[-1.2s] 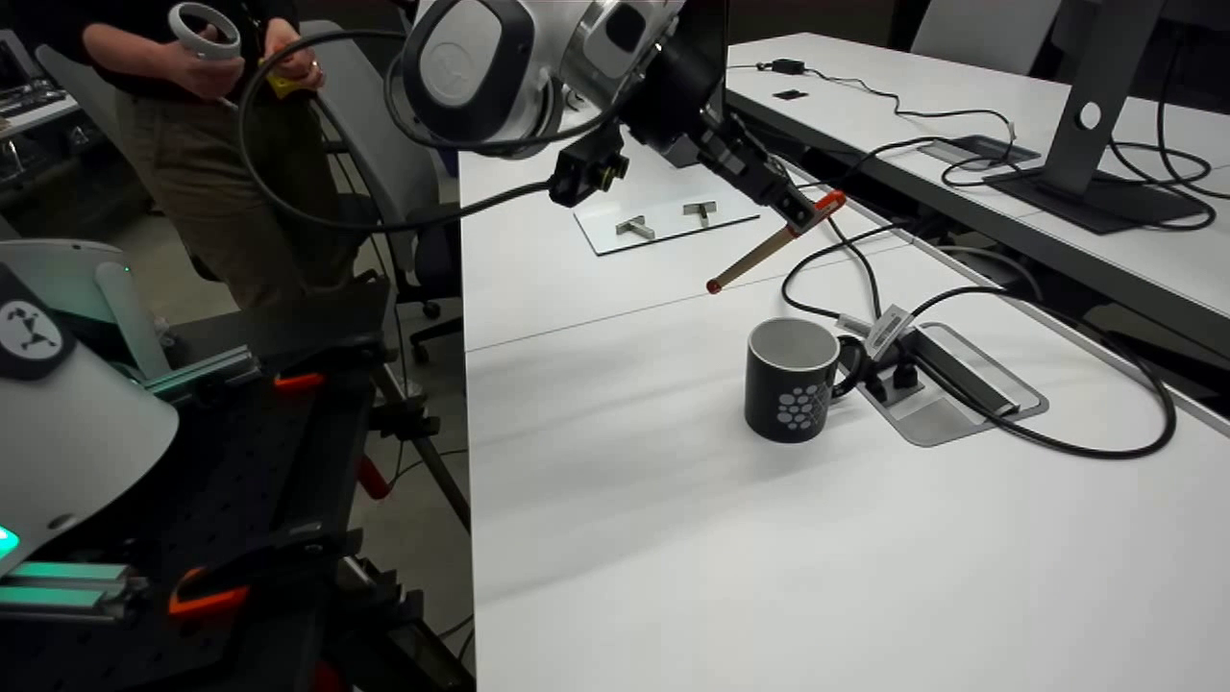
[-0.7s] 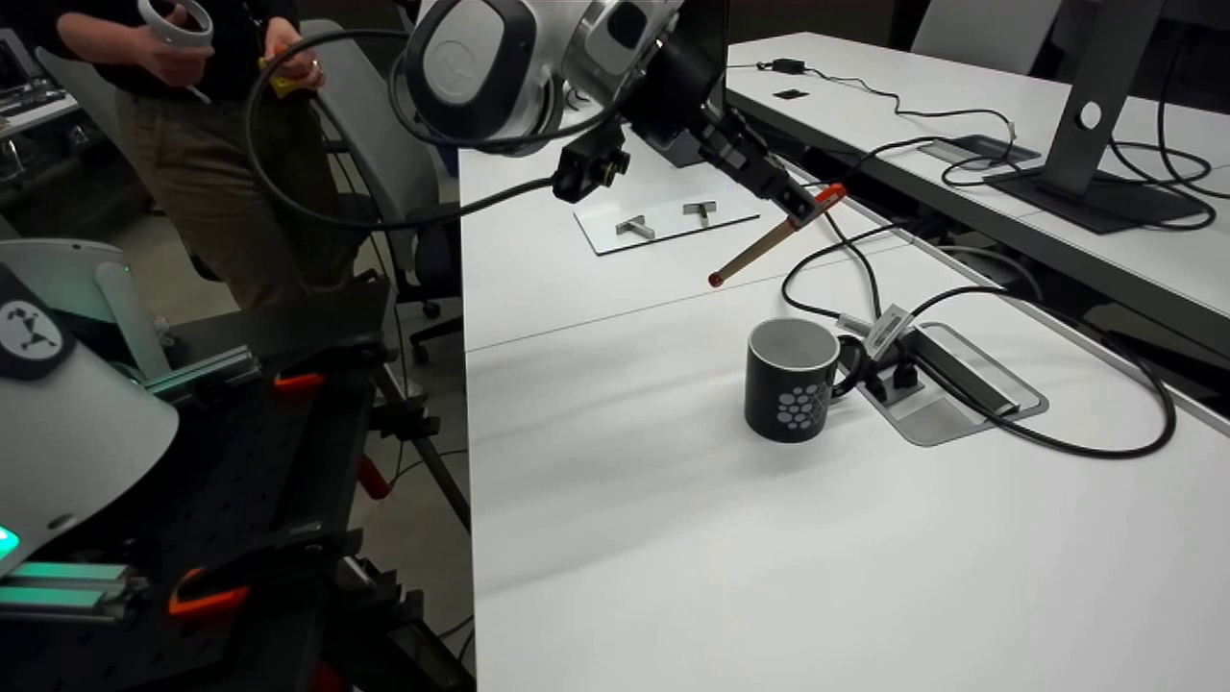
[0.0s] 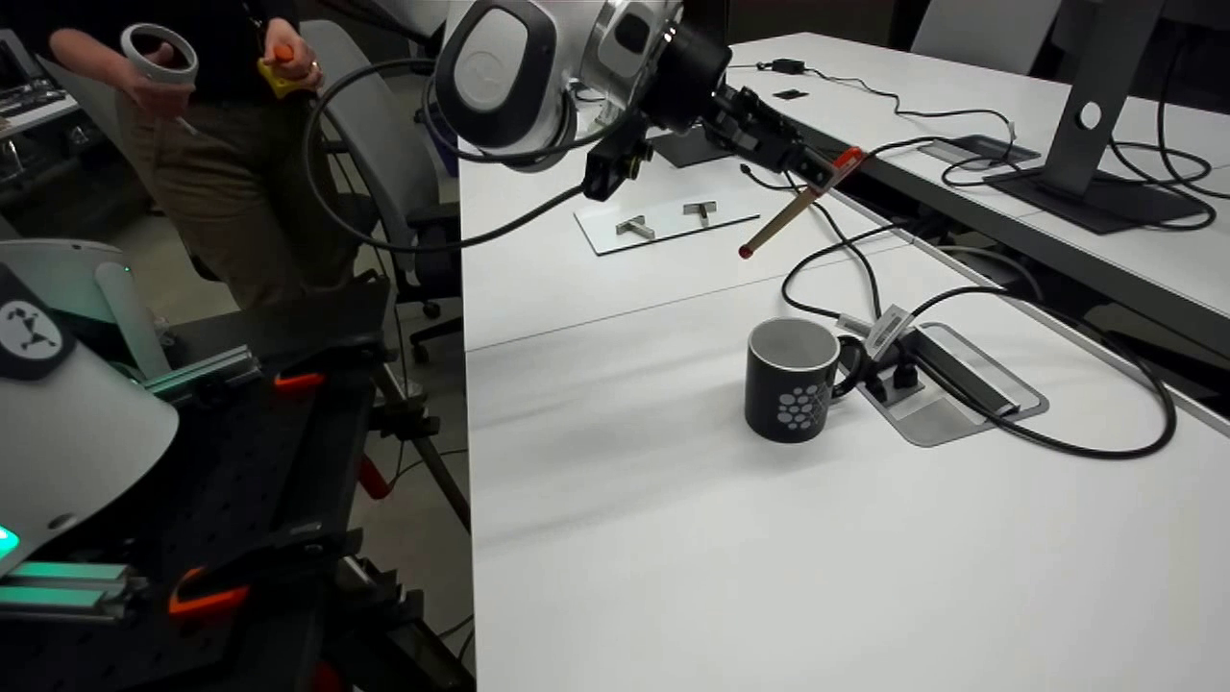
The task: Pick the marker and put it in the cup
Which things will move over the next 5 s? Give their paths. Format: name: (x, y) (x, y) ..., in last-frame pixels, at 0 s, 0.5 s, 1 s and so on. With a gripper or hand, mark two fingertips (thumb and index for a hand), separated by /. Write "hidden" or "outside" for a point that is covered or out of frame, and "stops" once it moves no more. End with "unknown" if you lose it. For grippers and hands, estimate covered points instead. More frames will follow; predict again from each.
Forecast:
orange-capped marker: (801, 202) (812, 278) (833, 298) (845, 250) (846, 238) (845, 241) (846, 254) (836, 272) (824, 290) (797, 338) (779, 365)
white VR controller: (161, 67) (172, 73) (187, 48) (188, 55) (182, 62) (175, 68) (173, 72) (166, 77) (164, 79) (166, 76) (165, 60)
human hand on the left: (165, 52)/(192, 88) (176, 57)/(201, 92) (192, 29)/(219, 66) (192, 36)/(223, 72) (184, 43)/(215, 80) (177, 49)/(208, 85) (175, 54)/(204, 91) (168, 60)/(196, 99) (166, 62)/(196, 101) (170, 59)/(199, 98) (170, 44)/(198, 82)
gripper: (832, 183)/(829, 175) (841, 262)/(843, 249) (865, 291)/(867, 278) (880, 222)/(879, 211) (872, 204)/(871, 192) (871, 227)/(873, 212) (875, 239)/(877, 224) (861, 260)/(864, 244) (848, 283)/(852, 266) (843, 293)/(851, 264) (828, 301)/(845, 248)

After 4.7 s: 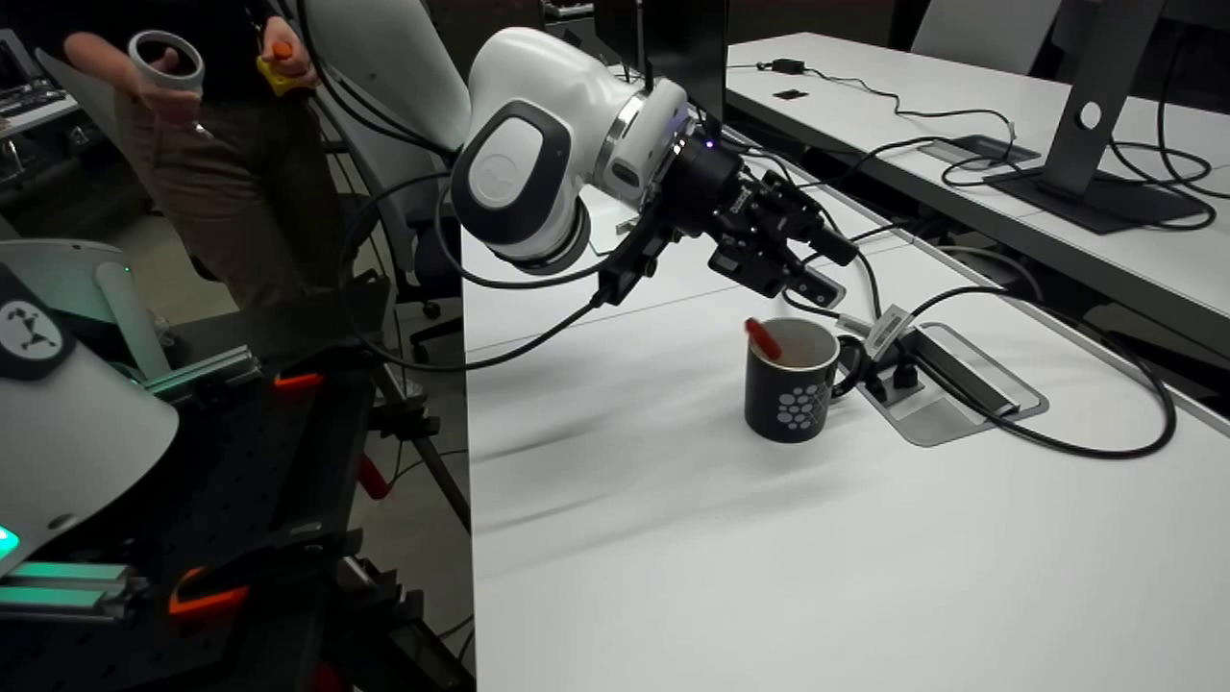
white VR controller: (167, 75) (162, 48) (160, 23) (141, 22) (107, 40) (70, 62) (80, 55) (150, 9) (101, 25) (68, 27) (38, 27)
human hand on the left: (171, 58)/(200, 96) (169, 32)/(197, 70) (164, 10)/(196, 51) (148, 14)/(190, 54) (117, 33)/(159, 75) (84, 56)/(122, 99) (91, 50)/(128, 88) (151, 6)/(192, 31) (115, 16)/(158, 56) (92, 15)/(137, 56) (71, 12)/(117, 52)
gripper: (837, 298)/(849, 256) (828, 302)/(844, 249) (833, 280)/(839, 239) (808, 199)/(790, 185) (776, 76)/(746, 71) (752, 52)/(726, 36) (762, 118)/(745, 93) (769, 139)/(758, 109) (767, 175)/(755, 146) (781, 218)/(780, 177) (763, 269)/(782, 214)

